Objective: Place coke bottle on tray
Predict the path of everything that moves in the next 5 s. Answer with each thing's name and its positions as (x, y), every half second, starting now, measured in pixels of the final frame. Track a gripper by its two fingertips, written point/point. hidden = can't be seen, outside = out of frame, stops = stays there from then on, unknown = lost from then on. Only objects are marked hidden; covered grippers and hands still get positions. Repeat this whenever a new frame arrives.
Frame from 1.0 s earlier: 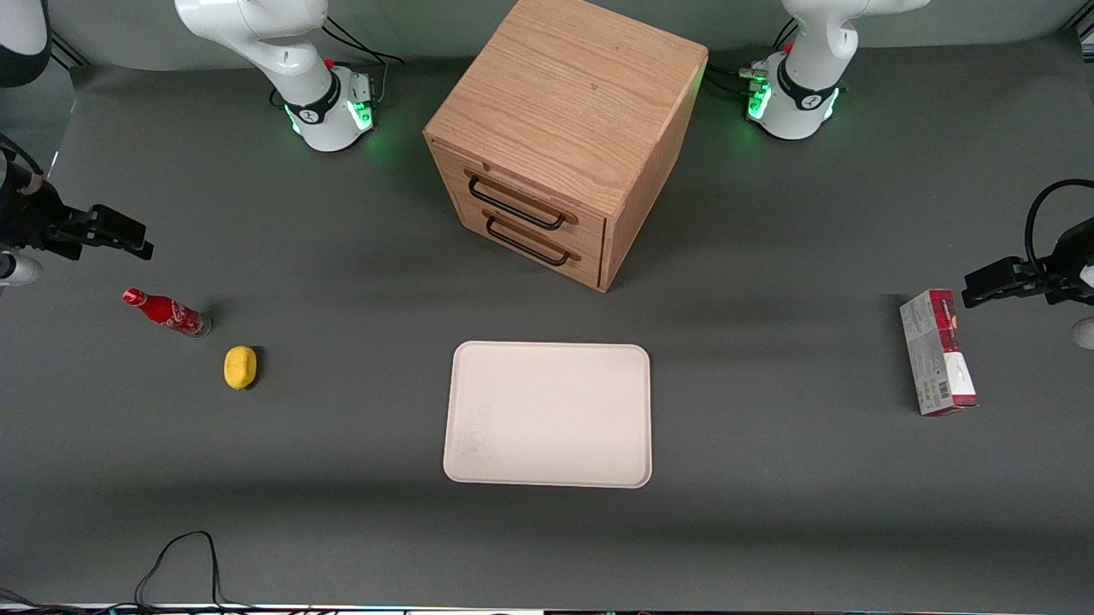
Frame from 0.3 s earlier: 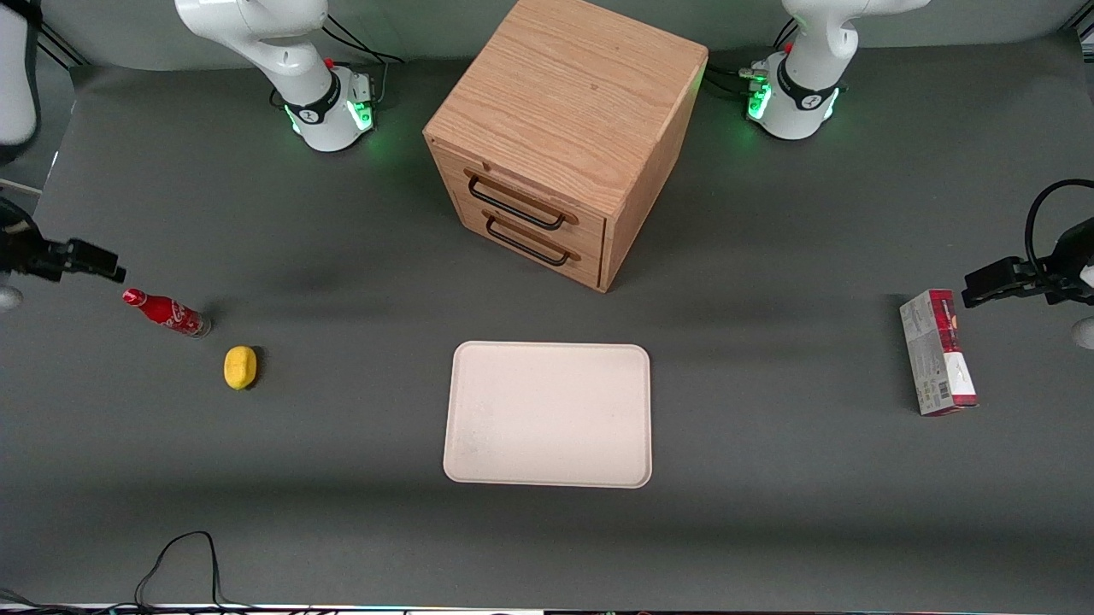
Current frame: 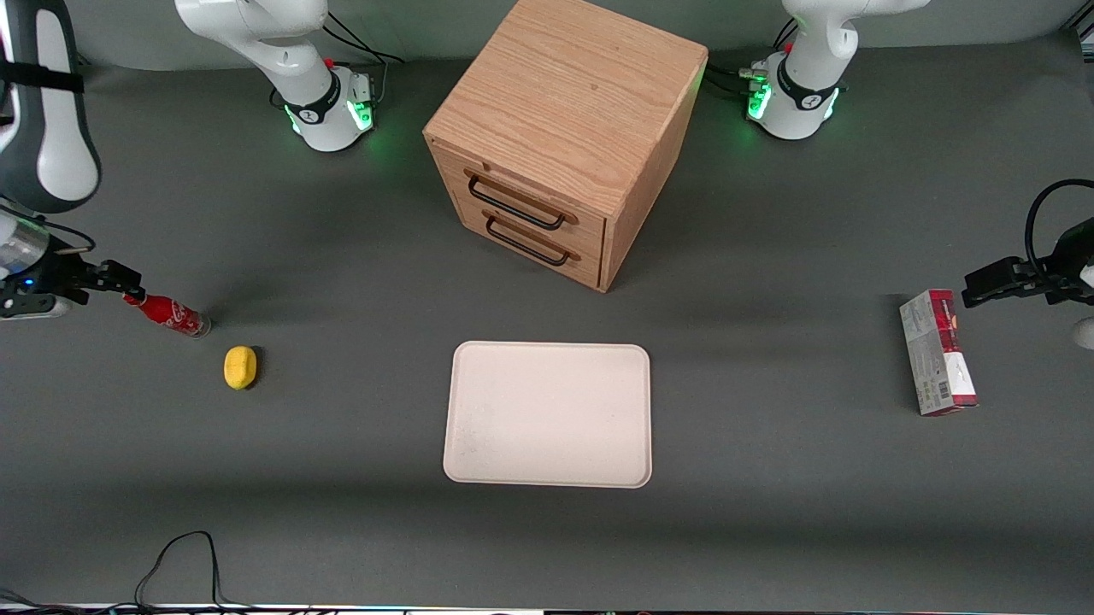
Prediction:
red coke bottle: (169, 313) (169, 313) (169, 313) (174, 313) (182, 310) (315, 335) (435, 401) (456, 439) (462, 449) stops
gripper: (88, 300)/(140, 297) (120, 307)/(167, 302) (143, 308)/(163, 305) (126, 317)/(143, 316) (118, 306)/(139, 308) (281, 326)/(304, 329) (418, 397)/(438, 400) (437, 432)/(456, 435) (428, 443)/(461, 447) (375, 426)/(430, 436) (248, 365)/(306, 373)

